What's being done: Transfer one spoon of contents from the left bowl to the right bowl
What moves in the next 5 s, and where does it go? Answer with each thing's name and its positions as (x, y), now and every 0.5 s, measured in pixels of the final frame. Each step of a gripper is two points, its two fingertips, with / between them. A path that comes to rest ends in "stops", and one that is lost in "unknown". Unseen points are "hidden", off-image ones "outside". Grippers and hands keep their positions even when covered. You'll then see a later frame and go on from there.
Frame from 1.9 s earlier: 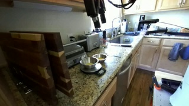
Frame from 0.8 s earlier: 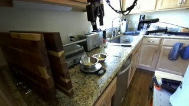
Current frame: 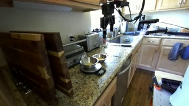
metal spoon: (111, 55) (111, 55) (111, 55) (111, 55) (111, 55) (111, 55) (111, 55) (111, 55) (111, 55) (111, 55) (110, 51)
gripper: (111, 31)/(105, 34) (112, 32)/(106, 35) (114, 34)/(109, 37) (114, 40)/(111, 43) (114, 41)/(110, 44) (113, 46)/(110, 49) (112, 50)/(109, 53) (111, 53)/(109, 56) (110, 54)/(109, 56) (110, 55)/(109, 55) (109, 52)/(108, 52)

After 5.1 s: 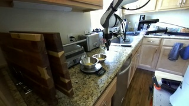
metal spoon: (110, 49) (109, 47) (109, 50) (109, 51) (108, 51) (108, 51) (107, 52) (105, 52) (105, 52) (105, 53) (106, 54)
gripper: (108, 50)/(108, 50) (108, 48)/(108, 48) (108, 51)/(108, 51) (108, 51)/(108, 51) (108, 51)/(108, 51) (107, 52)/(107, 52) (105, 53)/(106, 53) (104, 52)/(104, 53) (104, 53)/(105, 54) (104, 54)/(105, 54) (105, 55)/(105, 55)

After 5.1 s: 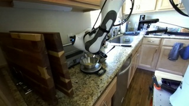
metal spoon: (106, 54) (105, 55) (104, 55) (103, 55) (103, 54) (102, 52) (100, 49) (96, 51) (96, 54) (96, 54) (96, 53)
gripper: (105, 55)/(105, 56) (104, 56)/(104, 57) (103, 57)/(103, 57) (102, 57)/(103, 58) (102, 56)/(103, 56) (102, 52)/(102, 53) (99, 49)/(100, 49) (96, 52)/(96, 52) (96, 55)/(96, 55) (94, 53)/(95, 53) (93, 52)/(93, 52)

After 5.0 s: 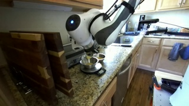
metal spoon: (96, 53) (95, 53) (95, 54) (95, 55) (95, 55) (95, 55) (96, 56) (96, 55) (96, 51) (97, 47) (102, 46)
gripper: (93, 52)/(93, 52) (92, 53)/(93, 53) (92, 51)/(92, 52) (91, 50)/(92, 51) (92, 50)/(92, 50) (91, 49)/(91, 49) (91, 52)/(92, 52) (92, 53)/(93, 54) (92, 51)/(92, 51) (95, 46)/(95, 47) (101, 45)/(100, 45)

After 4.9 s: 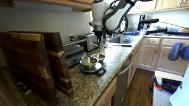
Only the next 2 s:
metal spoon: (100, 46) (106, 47) (108, 50) (108, 53) (108, 55)
gripper: (99, 45)/(99, 45) (105, 46)/(105, 47) (107, 50)/(107, 50) (108, 53)/(107, 53) (108, 53)/(107, 54)

